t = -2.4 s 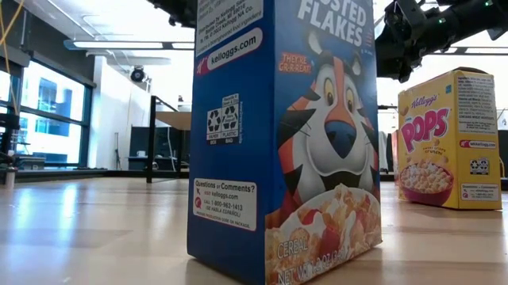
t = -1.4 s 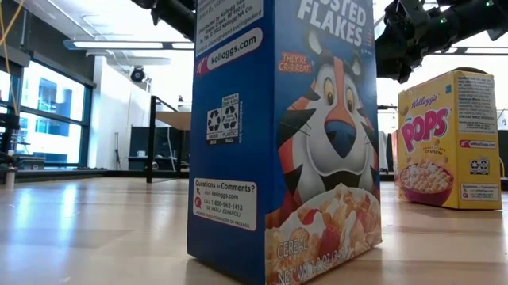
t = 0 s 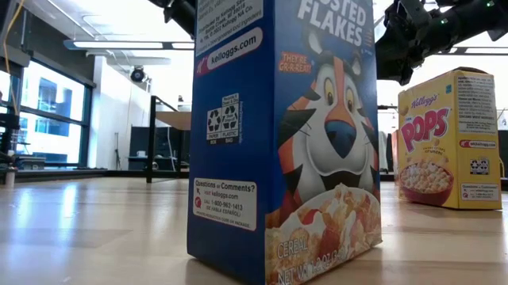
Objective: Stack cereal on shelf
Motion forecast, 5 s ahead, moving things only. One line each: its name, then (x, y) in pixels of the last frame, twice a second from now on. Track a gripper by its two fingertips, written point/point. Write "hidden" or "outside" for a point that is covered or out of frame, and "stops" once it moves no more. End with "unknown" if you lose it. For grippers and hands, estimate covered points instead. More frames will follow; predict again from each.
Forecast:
robot's left gripper: (238, 69)/(241, 68) (245, 76)/(246, 74) (245, 78)/(246, 75) (244, 79)/(245, 77) (242, 80)/(244, 79) (242, 69)/(245, 67) (217, 58)/(222, 56) (211, 82)/(214, 79) (220, 97)/(225, 97) (222, 93)/(228, 94) (227, 89)/(233, 90)

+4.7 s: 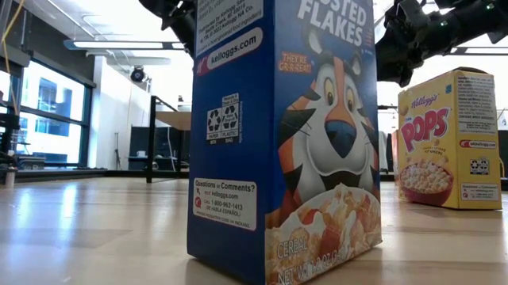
robot's left gripper: (224, 91)/(230, 92) (229, 94)/(235, 96) (232, 95)/(238, 96) (229, 87)/(236, 89) (219, 69)/(224, 69) (207, 48)/(211, 45) (199, 41)/(202, 36) (183, 56)/(187, 50) (188, 58)/(191, 51) stops
robot's right gripper: (353, 65)/(354, 78) (351, 60)/(352, 72) (351, 60)/(352, 72) (351, 60)/(352, 72) (351, 59)/(352, 73) (348, 49)/(349, 65) (349, 43)/(348, 66) outside outside outside/(373, 9) outside/(397, 24)

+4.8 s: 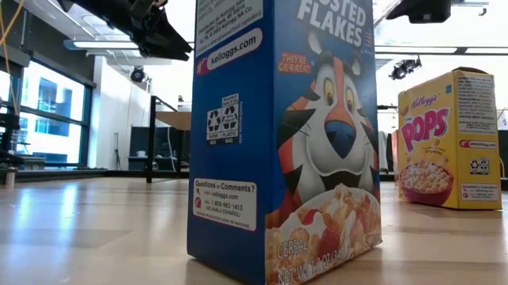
robot's left gripper: (189, 58)/(191, 52) (192, 54)/(195, 47) (193, 54)/(196, 47) (194, 51)/(197, 45) (194, 51)/(197, 45) (194, 50)/(197, 43) (195, 49)/(198, 42) (193, 53)/(197, 45) (194, 50)/(199, 42) (194, 51)/(199, 43) (198, 46)/(199, 34)
robot's right gripper: outside/(390, 19) outside/(422, 23) outside outside outside outside outside outside outside outside outside

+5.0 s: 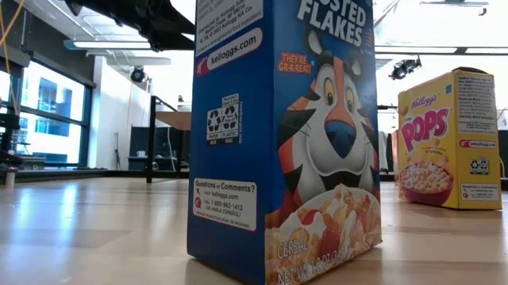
robot's left gripper: (198, 46)/(199, 34) (202, 33)/(198, 15) (214, 29)/(208, 9) (237, 39)/(235, 20) (257, 39)/(258, 19) (262, 35)/(263, 16) (261, 37)/(262, 19) (261, 35)/(262, 22) (262, 33)/(262, 21) (262, 32)/(261, 19) (259, 39)/(259, 27)
robot's right gripper: outside outside outside (310, 12)/(309, 24) (300, 15)/(299, 26) (292, 11)/(291, 22) (284, 6)/(284, 18) (284, 6)/(284, 18) (283, 5)/(284, 18) (279, 0)/(281, 19) outside/(288, 15)

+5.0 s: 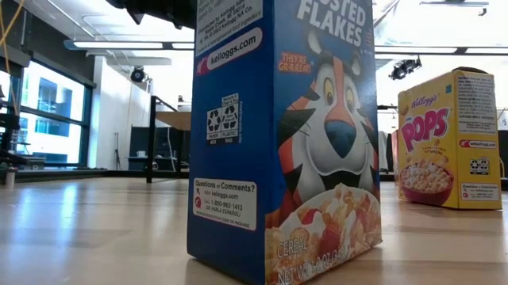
yellow and red cereal box: hidden hidden (210, 44) (205, 61) (202, 71) (203, 48) (203, 28) (203, 27) stops
robot's left gripper: (259, 39)/(259, 27) (233, 28)/(233, 17) (212, 41)/(214, 33) (193, 63)/(198, 57) (198, 68)/(202, 62) (203, 42)/(203, 34) (201, 19)/(200, 10) (201, 17)/(199, 9) (201, 16)/(199, 7) stops
robot's right gripper: outside/(288, 15) outside/(294, 4) outside/(293, 4) outside/(292, 3) outside/(290, 1) outside outside outside/(240, 8) (232, 3)/(236, 17) (231, 2)/(233, 12) (231, 1)/(233, 10)

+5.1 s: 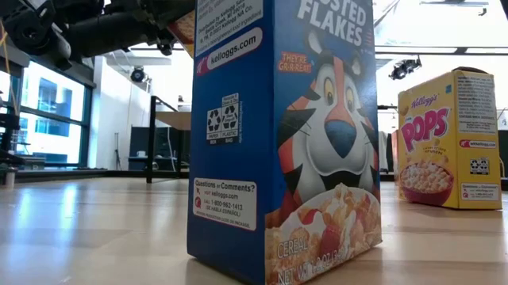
yellow and red cereal box: (203, 23) (203, 23) (208, 38) hidden hidden hidden hidden hidden hidden hidden (214, 36)
robot's left gripper: (201, 14)/(198, 4) (202, 20)/(197, 4) (207, 45)/(201, 24) (222, 52)/(219, 32) (228, 39)/(224, 18) (230, 44)/(226, 22) (240, 43)/(237, 21) (239, 41)/(237, 24) (239, 39)/(237, 27) (238, 37)/(236, 25) (223, 28)/(221, 18)
robot's right gripper: (231, 1)/(232, 10) (231, 1)/(233, 10) (245, 14)/(246, 23) (253, 20)/(254, 29) (256, 19)/(257, 29) (253, 16)/(254, 27) (258, 18)/(258, 29) (257, 18)/(258, 29) (257, 18)/(258, 29) (258, 19)/(260, 35) outside/(275, 10)

